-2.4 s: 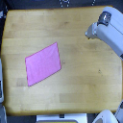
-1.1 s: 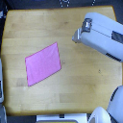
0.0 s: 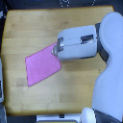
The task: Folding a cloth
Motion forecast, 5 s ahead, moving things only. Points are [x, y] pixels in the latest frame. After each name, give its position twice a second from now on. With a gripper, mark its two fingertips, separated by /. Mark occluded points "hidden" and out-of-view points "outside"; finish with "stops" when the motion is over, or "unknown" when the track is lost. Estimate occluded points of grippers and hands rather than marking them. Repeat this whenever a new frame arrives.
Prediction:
pink cloth: [43, 64] [43, 64] [43, 64] [44, 64] [44, 63] [45, 63] [46, 62] [47, 61] [48, 61] [48, 60] [46, 62]
robot gripper: [52, 52]/[57, 56] [50, 54]/[55, 57] [51, 54]/[55, 56] [52, 54]/[55, 55] [53, 53]/[55, 54] [54, 52]/[55, 53] [56, 51]/[56, 52] [56, 51]/[57, 51] [57, 51]/[58, 51] [57, 49]/[58, 50] [50, 50]/[51, 51]

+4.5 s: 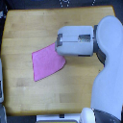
pink cloth: [48, 60] [46, 62] [42, 64] [40, 65] [38, 64] [38, 64] [38, 64] [38, 64] [38, 63] [37, 64] [37, 64]
robot gripper: [57, 49]/[58, 50] [50, 50]/[51, 51] [40, 59]/[41, 60] [32, 65]/[33, 66] [31, 61]/[32, 62] [30, 59]/[31, 60] [29, 60]/[30, 60] [29, 59]/[32, 60] [28, 57]/[34, 60] [27, 52]/[34, 56] [24, 40]/[32, 44]

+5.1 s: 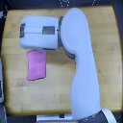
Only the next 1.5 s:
robot gripper: [24, 37]/[32, 42] [29, 26]/[36, 32] [35, 16]/[41, 22] [39, 8]/[44, 14]

